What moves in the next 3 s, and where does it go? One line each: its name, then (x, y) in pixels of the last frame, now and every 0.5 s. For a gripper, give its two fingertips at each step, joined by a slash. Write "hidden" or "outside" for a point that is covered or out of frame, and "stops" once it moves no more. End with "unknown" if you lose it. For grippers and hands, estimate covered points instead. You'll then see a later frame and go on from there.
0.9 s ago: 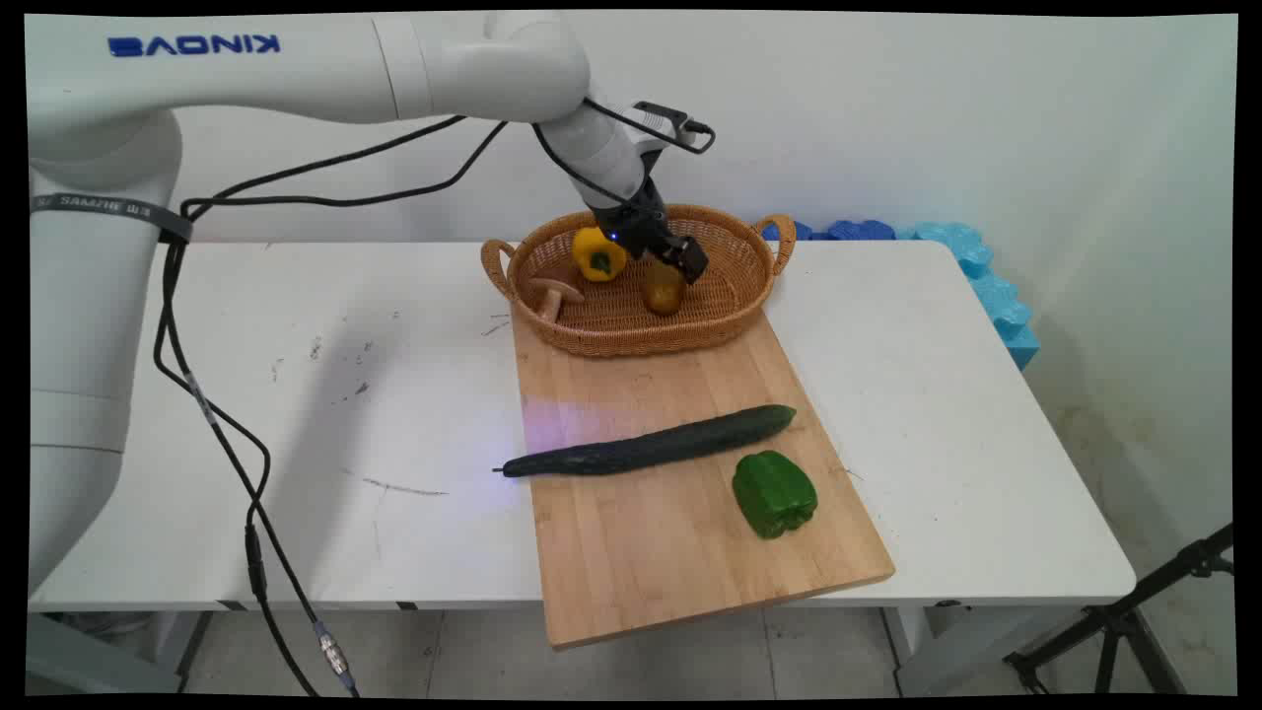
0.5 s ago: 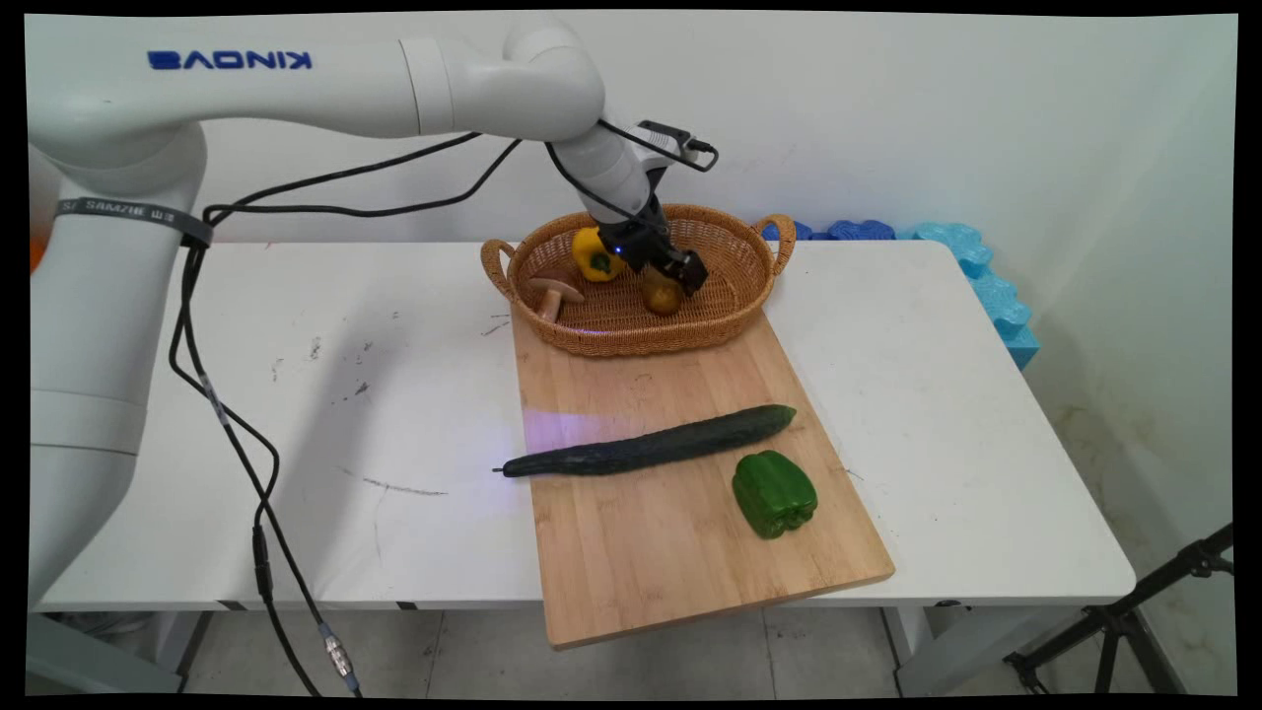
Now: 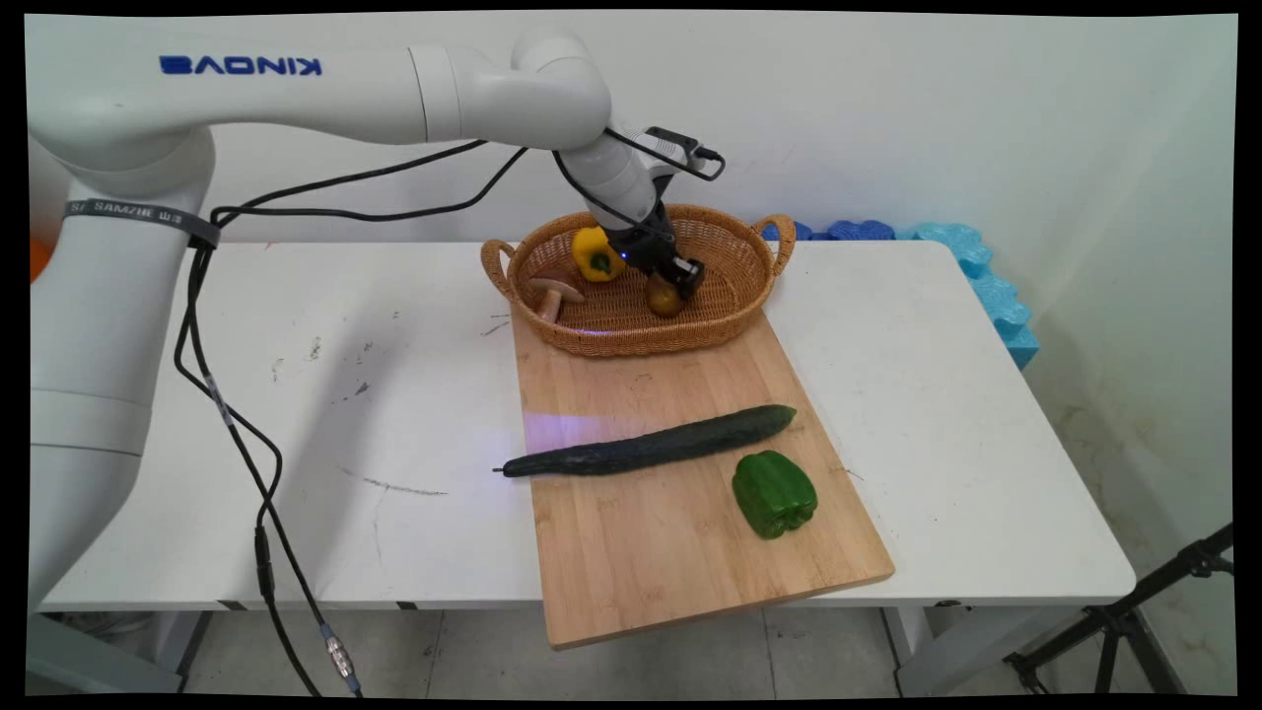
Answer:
brown potato: (666, 290) (679, 249) (677, 219) (652, 289) (620, 404) (612, 484) (627, 515)
black robot gripper: (690, 296)/(661, 282) (703, 261)/(674, 245) (695, 232)/(671, 212) (665, 309)/(645, 279) (623, 427)/(615, 390) (612, 515)/(611, 474) (630, 541)/(625, 502)

